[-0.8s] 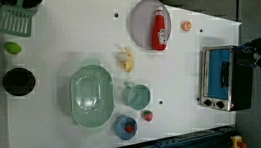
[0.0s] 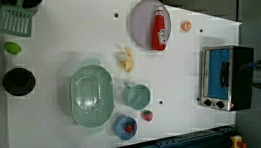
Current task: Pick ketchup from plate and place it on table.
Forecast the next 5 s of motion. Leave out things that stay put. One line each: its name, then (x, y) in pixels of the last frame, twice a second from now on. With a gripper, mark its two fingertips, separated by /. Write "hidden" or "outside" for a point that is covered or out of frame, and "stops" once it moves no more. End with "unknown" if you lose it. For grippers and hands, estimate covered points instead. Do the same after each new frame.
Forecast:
red ketchup bottle: (159, 31) (159, 31) (159, 31) (159, 31) (159, 31) (160, 31) (161, 29) (172, 30) (204, 35) (222, 51) (202, 77)
black two-finger robot gripper: (240, 68)/(250, 85) (196, 52)/(207, 66) (172, 47)/(184, 58) (160, 43)/(173, 48) (154, 37)/(167, 40) (149, 32)/(162, 34) (151, 31)/(162, 33) (163, 33)/(174, 34) (192, 37)/(205, 38) (210, 52)/(223, 53) (191, 77)/(203, 78)

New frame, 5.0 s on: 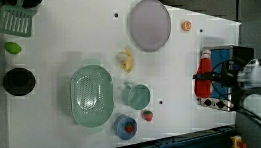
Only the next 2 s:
red ketchup bottle: (204, 76) (185, 83) (172, 85) stops
black two-finger robot gripper: (192, 77)/(205, 77) (176, 83)/(187, 83) (169, 81)/(181, 85) (197, 68)/(209, 78) (242, 70)/(252, 87)

